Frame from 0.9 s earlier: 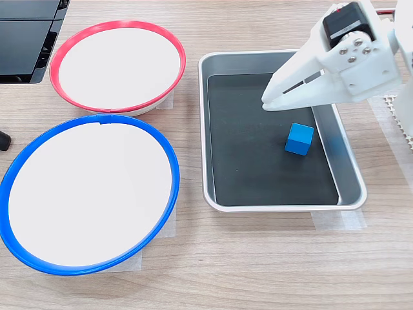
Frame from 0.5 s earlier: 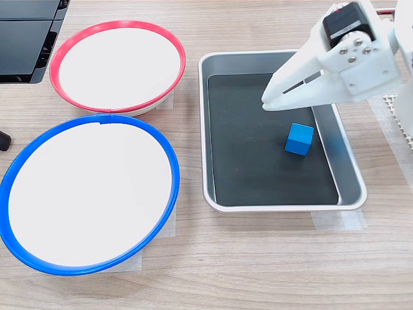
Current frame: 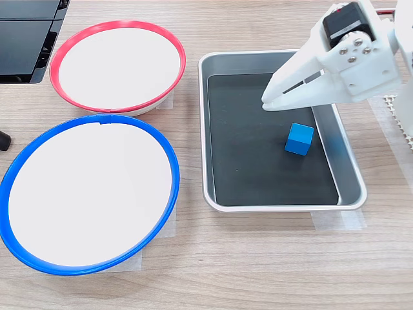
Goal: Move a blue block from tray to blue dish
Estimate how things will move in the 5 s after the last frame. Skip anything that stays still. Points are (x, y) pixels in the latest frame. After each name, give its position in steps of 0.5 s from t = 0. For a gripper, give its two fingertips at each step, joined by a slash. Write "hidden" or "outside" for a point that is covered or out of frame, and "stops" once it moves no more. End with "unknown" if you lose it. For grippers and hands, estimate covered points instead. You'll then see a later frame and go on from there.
blue block: (299, 139) (299, 139) (299, 138) (299, 138) (290, 128) (140, 151) (92, 210) (87, 214) (86, 210) stops
white robot gripper: (263, 108)/(263, 100) (264, 112)/(263, 105) (281, 127)/(281, 109) (297, 142)/(299, 112) (287, 142)/(292, 118) (122, 164)/(148, 143) (65, 225)/(101, 194) (140, 116)/(151, 98) (253, 103)/(252, 96) (263, 108)/(261, 101) (263, 109)/(263, 103)

